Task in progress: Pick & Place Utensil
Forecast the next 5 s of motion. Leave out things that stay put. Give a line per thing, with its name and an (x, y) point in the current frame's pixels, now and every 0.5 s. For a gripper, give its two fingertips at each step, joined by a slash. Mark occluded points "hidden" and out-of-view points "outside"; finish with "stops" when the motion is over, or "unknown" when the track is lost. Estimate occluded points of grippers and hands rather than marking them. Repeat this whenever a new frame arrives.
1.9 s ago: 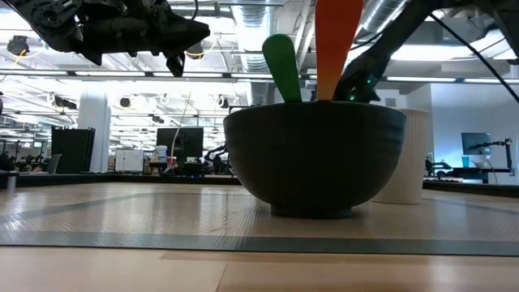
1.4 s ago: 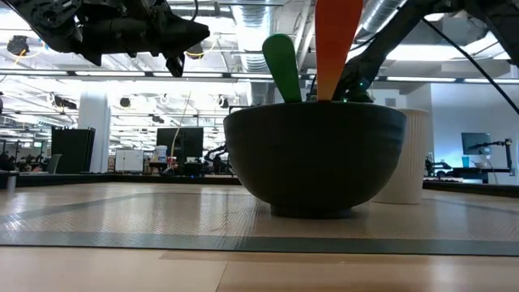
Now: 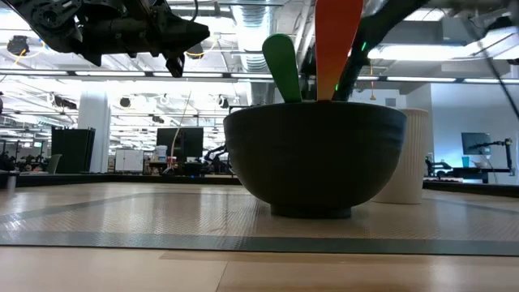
yellow plastic utensil: hidden (362, 73) (384, 70) (371, 78) (368, 103) (366, 123) stops
robot's left gripper: (208, 33)/(207, 30) (208, 36)/(207, 33) (208, 36)/(207, 33) (208, 36)/(207, 33) (208, 36)/(207, 33) (204, 29)/(203, 26) (163, 14)/(161, 12) (152, 20)/(150, 17) (138, 26)/(136, 23) (138, 28)/(136, 26) (139, 62)/(137, 60)
robot's right gripper: (313, 145)/(313, 145) outside (337, 12)/(337, 12) (333, 26)/(333, 26) (323, 51)/(324, 56) (348, 5)/(346, 13) (369, 47)/(367, 51) (391, 59)/(387, 64) (406, 60)/(403, 65) (408, 79)/(406, 83) (408, 78)/(406, 82)

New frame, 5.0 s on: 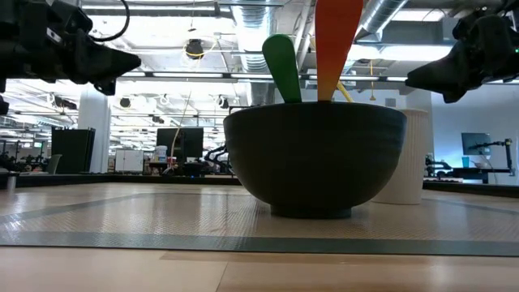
robot's right gripper: (408, 78)/(406, 82) (408, 80)/(407, 85) (400, 74)/(398, 78) (398, 86)/(395, 90) stops

